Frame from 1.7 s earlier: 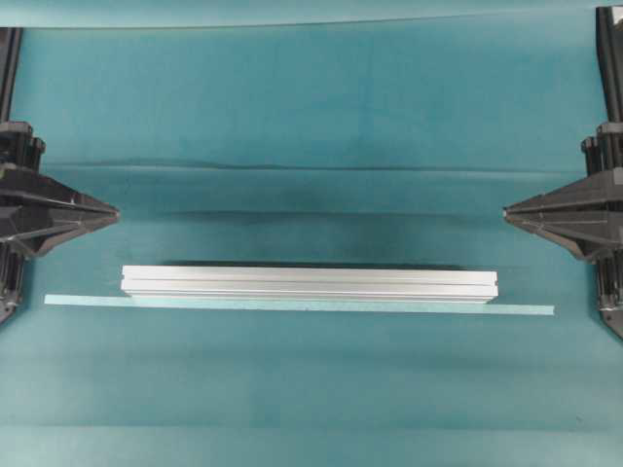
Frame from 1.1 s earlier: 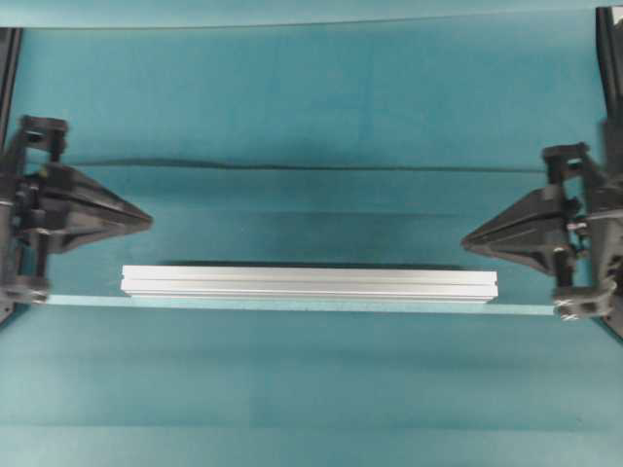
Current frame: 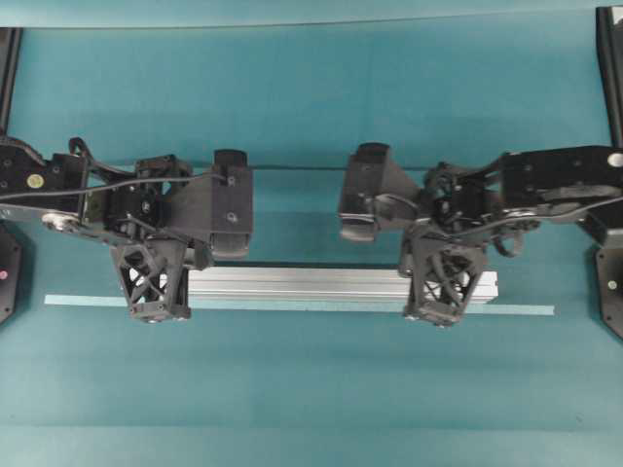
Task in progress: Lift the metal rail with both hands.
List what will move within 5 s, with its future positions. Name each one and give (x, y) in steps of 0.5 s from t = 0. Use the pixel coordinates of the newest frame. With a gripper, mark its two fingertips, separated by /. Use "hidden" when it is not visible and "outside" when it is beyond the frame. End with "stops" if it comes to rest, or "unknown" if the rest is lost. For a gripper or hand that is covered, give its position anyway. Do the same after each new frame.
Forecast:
robot's left gripper: (226, 263)/(226, 263) (215, 249)/(211, 284) (218, 242)/(209, 308) (221, 250)/(213, 314) (226, 257)/(218, 318) (227, 259)/(220, 319) (224, 259)/(217, 319) (224, 259)/(216, 319) (222, 278)/(220, 300) (222, 278)/(220, 300) (210, 269)/(207, 292)
robot's right gripper: (401, 276)/(401, 274) (396, 304)/(403, 249) (399, 315)/(404, 253) (403, 320)/(408, 259) (400, 323)/(404, 264) (400, 324)/(403, 267) (400, 321)/(404, 264) (401, 314)/(406, 258) (402, 305)/(403, 285) (403, 305)/(403, 285) (405, 299)/(406, 278)

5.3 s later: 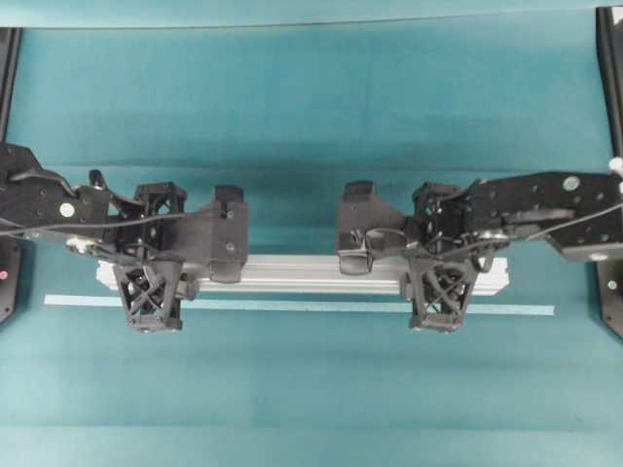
silver metal rail: (303, 273) (309, 265) (312, 256) (319, 244) (321, 232) (317, 220) (317, 206) (315, 198) (313, 212) (310, 228) (303, 253)
robot's left gripper: (205, 263)/(203, 287) (209, 255)/(207, 280) (209, 246)/(207, 272) (213, 236)/(212, 264) (207, 220)/(206, 250) (200, 207)/(199, 237) (200, 193)/(199, 225) (199, 185)/(199, 218) (203, 191)/(203, 222) (207, 219)/(206, 246) (212, 240)/(211, 265)
robot's right gripper: (410, 292)/(411, 271) (419, 285)/(419, 262) (430, 276)/(430, 252) (442, 265)/(442, 240) (450, 256)/(450, 230) (452, 247)/(452, 220) (453, 237)/(454, 209) (453, 232)/(454, 204) (453, 238)/(454, 211) (429, 257)/(431, 233) (413, 276)/(414, 254)

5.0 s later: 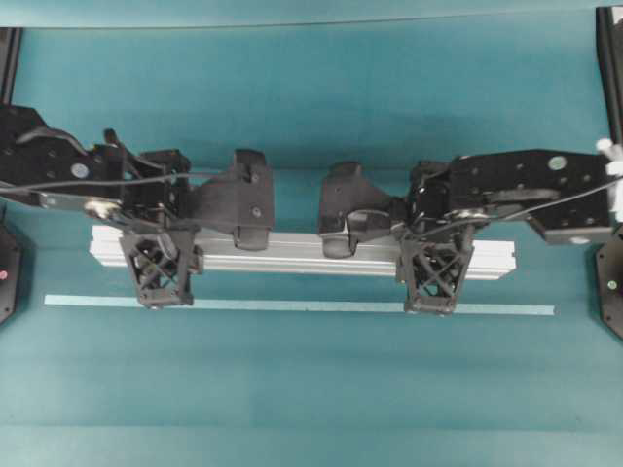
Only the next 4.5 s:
silver metal rail: (303, 253) (310, 263) (309, 279) stops
robot's left gripper: (212, 240)/(211, 264) (225, 256)/(223, 279) (225, 269)/(224, 292) (223, 272)/(222, 295) (225, 273)/(224, 296) (224, 274)/(223, 296) (225, 275)/(223, 297) (226, 276)/(225, 299) (227, 265)/(222, 324) unknown
robot's right gripper: (413, 276)/(414, 254) (409, 283)/(410, 262) (403, 298)/(402, 277) (403, 300)/(403, 280) (403, 301)/(403, 281) (402, 302)/(401, 282) (402, 303)/(402, 283) (401, 311)/(401, 279) (400, 327)/(401, 271) unknown

